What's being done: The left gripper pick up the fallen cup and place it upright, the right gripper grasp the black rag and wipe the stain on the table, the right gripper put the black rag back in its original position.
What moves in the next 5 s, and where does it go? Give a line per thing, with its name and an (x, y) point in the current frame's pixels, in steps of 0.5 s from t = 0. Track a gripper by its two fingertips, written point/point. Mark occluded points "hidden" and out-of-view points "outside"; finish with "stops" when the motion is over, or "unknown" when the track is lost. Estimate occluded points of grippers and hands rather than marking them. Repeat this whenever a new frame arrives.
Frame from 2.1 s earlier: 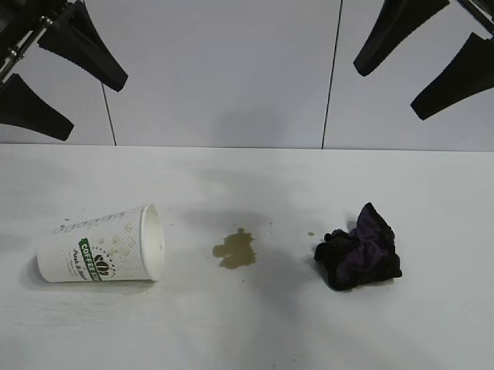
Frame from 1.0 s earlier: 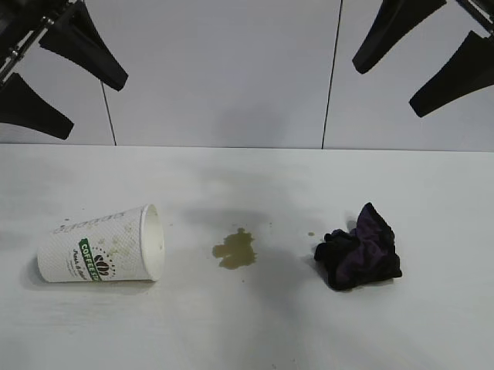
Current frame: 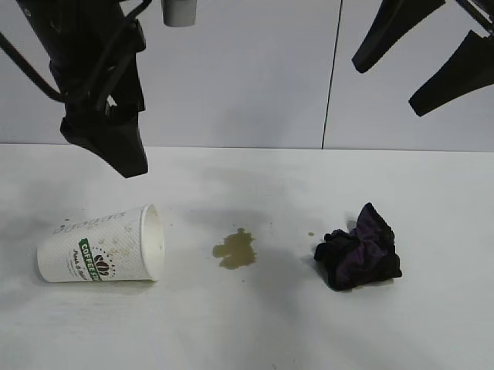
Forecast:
white paper coffee cup: (103, 245) (102, 245) (101, 245) (100, 246) (108, 224) (148, 149) (142, 96) (106, 169) (89, 207) (88, 203) (95, 195)
robot's left gripper: (136, 126)/(131, 167) (146, 193)/(129, 238) (149, 216)/(129, 260) (149, 230)/(130, 274) (144, 224)/(131, 260) (173, 113)/(186, 141) (142, 66)/(159, 70) (87, 143)/(99, 163) (95, 171)/(107, 189) (98, 168)/(107, 191) (108, 159)/(113, 186)

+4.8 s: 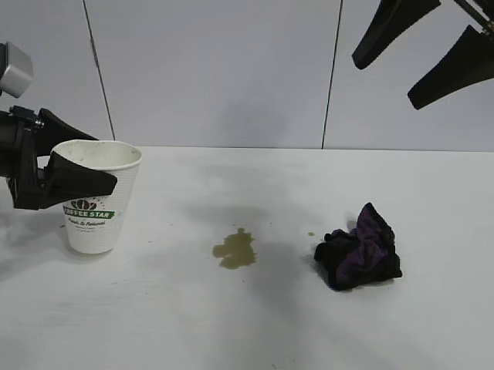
white paper coffee cup: (95, 195) (96, 196) (89, 204) (79, 210) (78, 211) (75, 213) stops
robot's left gripper: (106, 160)/(112, 187) (106, 159)/(113, 187) (98, 168)/(108, 193) (100, 165)/(111, 191) (97, 172)/(109, 196) (88, 205)/(97, 229) (14, 216)/(19, 248) outside outside stops

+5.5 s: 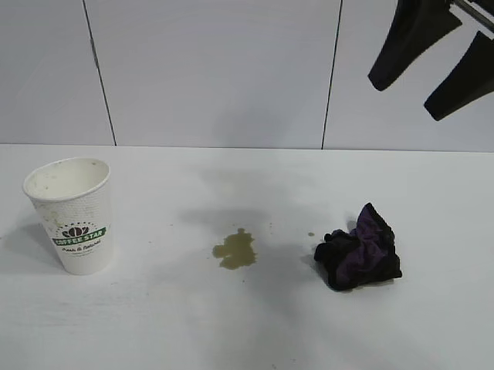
black and purple rag: (360, 251) (360, 251) (360, 252) (360, 253) (373, 249) (373, 245) (324, 237) (235, 243) (202, 270) (264, 246) (293, 262)
robot's right gripper: (391, 94)/(426, 111) (403, 155)/(436, 160) (354, 223)/(384, 228) (328, 249)/(360, 245) (352, 251)/(383, 243) (350, 254)/(365, 251) (329, 218)/(335, 218) (211, 204)/(218, 204) (190, 260)/(196, 260) (247, 237)/(253, 237) (316, 256)/(322, 256)

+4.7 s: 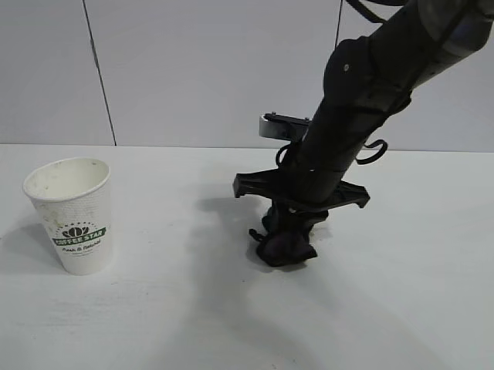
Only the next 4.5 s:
black and purple rag: (286, 237) (297, 276) (233, 262) (302, 258) (326, 258) (337, 254) stops
robot's right gripper: (279, 238)/(285, 238) (290, 272)/(296, 272) (205, 246)/(211, 246) (303, 248)/(309, 246) (312, 249)/(332, 244) (321, 190)/(365, 184) outside outside stops

